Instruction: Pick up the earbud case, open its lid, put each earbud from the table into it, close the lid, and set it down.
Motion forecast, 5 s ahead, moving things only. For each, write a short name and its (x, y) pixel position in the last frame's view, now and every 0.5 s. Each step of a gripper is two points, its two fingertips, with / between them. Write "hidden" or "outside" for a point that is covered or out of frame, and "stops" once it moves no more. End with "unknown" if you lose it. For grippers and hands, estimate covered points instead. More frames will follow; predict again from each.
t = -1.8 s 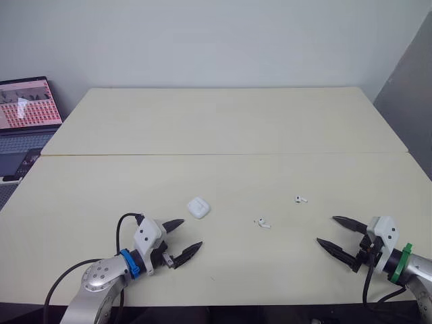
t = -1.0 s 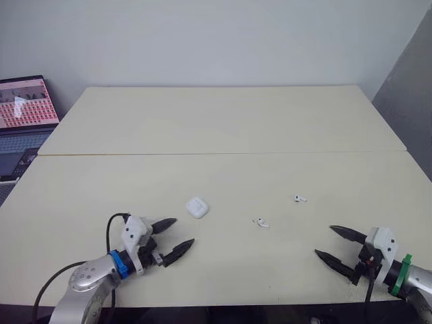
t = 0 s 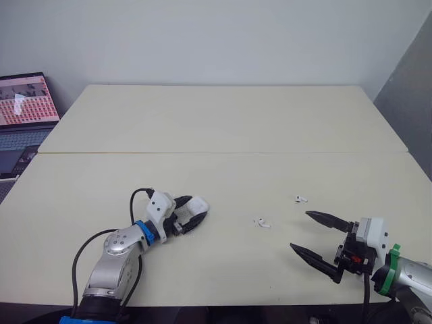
white earbud case: (198, 207) (209, 205) (238, 186) (253, 174) (252, 173) (265, 178) (256, 205) stops
left gripper: (192, 196)/(207, 212) (205, 196)/(218, 212) (235, 175)/(245, 197) (252, 162)/(261, 188) (251, 161)/(261, 186) (241, 178)/(246, 204) (251, 194)/(251, 221) (251, 200)/(252, 217) (253, 202)/(254, 215) (254, 200)/(256, 213) (250, 200)/(253, 212)
right gripper: (305, 212)/(290, 244) (304, 194)/(286, 219) (270, 187)/(259, 195) (251, 178)/(247, 177) (254, 178)/(252, 177) (267, 180)/(263, 183) (261, 200)/(257, 211) (259, 202)/(254, 214) (261, 194)/(252, 216) (265, 185)/(254, 212) (266, 180)/(254, 206)

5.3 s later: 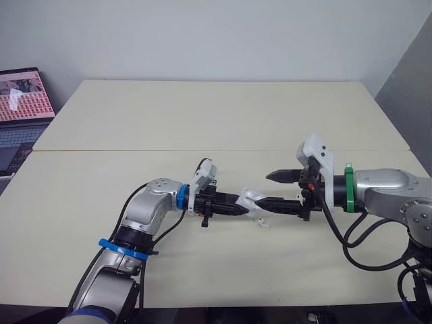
white earbud case: (251, 203) (219, 190) (214, 188) (218, 191) (223, 194) (225, 195) (226, 195) (226, 195) stops
white earbud: (263, 223) (263, 223) (264, 223) (300, 244) (327, 260) hidden hidden hidden hidden (337, 261) (337, 261)
left gripper: (247, 200)/(249, 211) (217, 190)/(221, 198) (212, 188)/(217, 196) (216, 192)/(221, 200) (220, 194)/(226, 203) (222, 195)/(227, 204) (223, 195)/(228, 205) (223, 195)/(228, 204) stops
right gripper: (265, 177)/(254, 202) (265, 205)/(255, 231) (262, 215)/(256, 228) (294, 240)/(294, 249) (323, 247)/(329, 271) (327, 246)/(334, 272) (329, 251)/(332, 266) (329, 249)/(333, 266) (331, 248)/(339, 271) (332, 253)/(347, 275) (332, 259)/(350, 281)

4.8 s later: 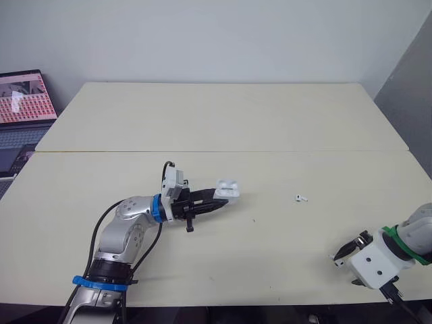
white earbud: (337, 261) (338, 262) hidden hidden hidden (350, 247) (347, 241) (343, 236) (345, 239) (347, 243) (349, 246)
right gripper: (333, 260)/(351, 282) (330, 257)/(348, 278) (336, 264)/(340, 269) (342, 256)/(344, 266) (347, 248)/(348, 263) (350, 240)/(350, 258) (344, 235)/(348, 248) (338, 230)/(345, 238) (338, 222)/(345, 241) (339, 214)/(346, 243) (343, 219)/(337, 250)

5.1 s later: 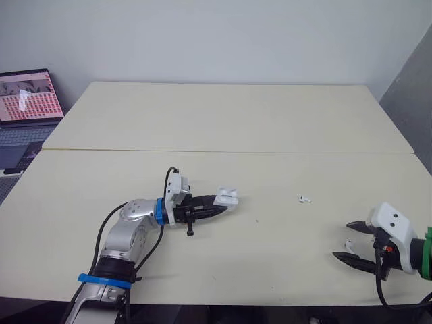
white earbud case: (226, 199) (231, 197) (229, 198) (229, 199) (229, 200) (230, 198) (231, 196) (231, 198) (232, 200) (234, 199) (240, 193)
white earbud: (350, 246) (348, 245) (347, 245) (338, 245) (327, 248) (327, 247) (326, 250) (327, 250) (326, 250) (322, 244) (302, 216)
left gripper: (223, 198)/(228, 207) (228, 196)/(233, 206) (227, 197)/(232, 206) (226, 198)/(230, 207) (226, 199)/(230, 208) (228, 197)/(232, 207) (228, 195)/(233, 205) (228, 196)/(232, 206) (229, 199)/(234, 209) (231, 198)/(236, 207) (237, 193)/(242, 202)
right gripper: (346, 225)/(332, 253) (350, 225)/(322, 238) (348, 239)/(331, 244) (335, 240)/(332, 247) (320, 244)/(322, 253) (321, 238)/(322, 255) (324, 233)/(326, 261) (331, 232)/(331, 261) (327, 237)/(328, 260) (319, 235)/(316, 250) (299, 209)/(296, 220)

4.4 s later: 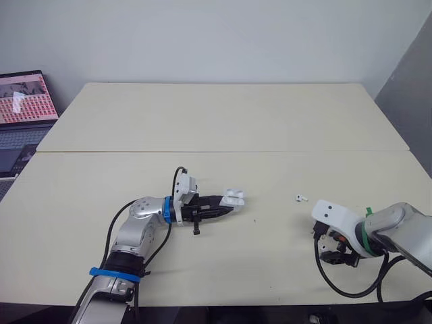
white earbud case: (232, 200) (239, 194) (245, 189) (256, 176) (264, 154) (267, 141) (263, 144) (247, 155) (238, 160) stops
white earbud: (326, 250) (306, 221) (287, 193) (268, 157) (266, 145) (264, 141) (260, 146) (243, 157) (234, 162) stops
white earbud: (300, 199) hidden hidden (300, 199) (300, 199) (300, 199) (300, 199) (300, 199) (300, 199) (309, 212) (324, 234)
left gripper: (229, 199)/(234, 209) (236, 194)/(241, 203) (242, 189)/(247, 198) (253, 176)/(259, 185) (261, 155)/(268, 164) (264, 143)/(271, 152) (260, 146)/(268, 154) (243, 156)/(252, 163) (234, 161)/(242, 167) stops
right gripper: (323, 240)/(320, 257) (303, 214)/(300, 226) (284, 187)/(279, 196) (268, 152)/(263, 158) (269, 140)/(263, 144) (275, 133)/(264, 138) (287, 136)/(266, 145) (300, 174)/(281, 188) (301, 195)/(291, 205) (310, 207)/(308, 217) (332, 224)/(333, 244)

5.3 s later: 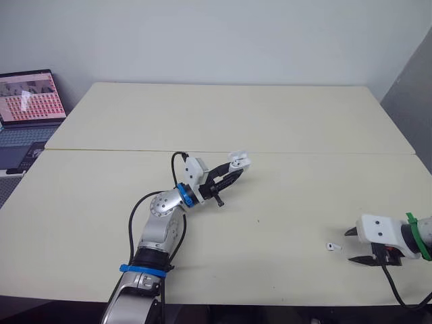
white earbud case: (239, 162) (241, 162) (244, 162) (245, 163) (249, 163) (259, 157) (263, 146) (263, 146) (265, 169) (267, 189) (265, 197)
white earbud: (236, 163) (238, 164) (240, 164) (241, 165) (246, 166) (256, 158) (260, 147) (259, 148) (260, 169) hidden hidden
white earbud: (333, 247) (333, 247) (333, 247) (333, 247) hidden (277, 146) (270, 133) (268, 143) (270, 168) hidden hidden
left gripper: (236, 163)/(244, 169) (238, 163)/(246, 170) (240, 163)/(248, 170) (241, 164)/(249, 171) (246, 165)/(253, 172) (256, 158)/(264, 165) (260, 147)/(269, 154) (259, 149)/(269, 155) (261, 170)/(268, 178) (263, 187)/(269, 197) (262, 193)/(268, 202)
right gripper: (344, 234)/(348, 259) (338, 236)/(340, 258) (332, 237)/(332, 258) (328, 239)/(327, 253) (308, 206)/(305, 212) (279, 142)/(271, 148) (274, 130)/(263, 134) (277, 136)/(264, 143) (283, 148)/(274, 153) (277, 168)/(272, 171) (275, 175)/(272, 177)

